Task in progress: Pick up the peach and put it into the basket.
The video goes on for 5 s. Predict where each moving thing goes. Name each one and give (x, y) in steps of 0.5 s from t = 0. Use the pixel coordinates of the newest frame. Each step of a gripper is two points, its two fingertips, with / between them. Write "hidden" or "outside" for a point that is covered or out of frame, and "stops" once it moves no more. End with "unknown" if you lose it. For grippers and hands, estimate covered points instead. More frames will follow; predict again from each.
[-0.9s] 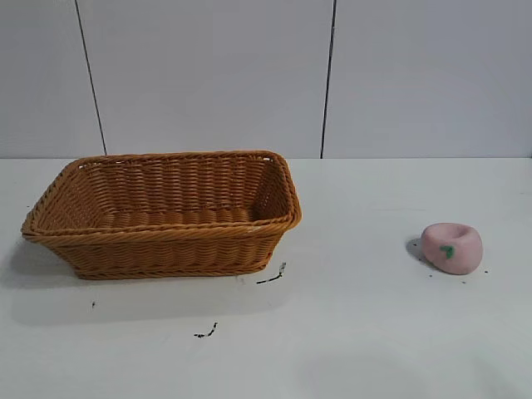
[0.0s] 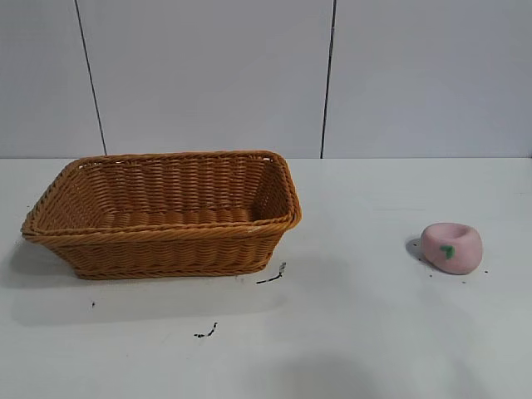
pink peach with green leaf: (451, 248) (451, 248) (451, 248) (452, 248) (454, 248) (457, 241) (396, 169) (334, 97) (237, 103) (194, 171) (184, 206)
black robot gripper: outside outside (436, 207)/(519, 209) (425, 233)/(499, 233) (428, 243)/(487, 240) (443, 237)/(456, 232) (382, 167)/(395, 161) (322, 96)/(333, 90) (226, 104)/(236, 99) (183, 176)/(191, 171) (160, 177)/(209, 166)

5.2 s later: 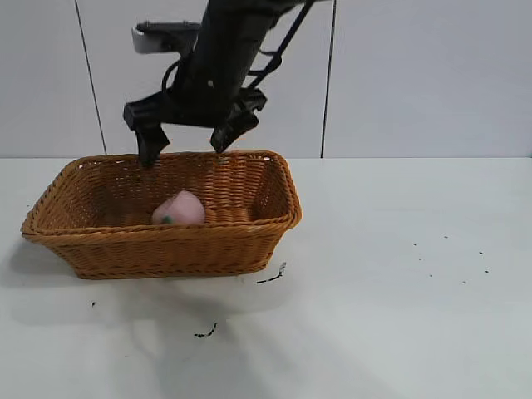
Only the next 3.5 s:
black robot gripper: (148, 167)/(218, 152) (226, 118)/(296, 110) (369, 100)/(435, 101) (414, 86)/(482, 85) (460, 37)/(529, 35) outside outside outside

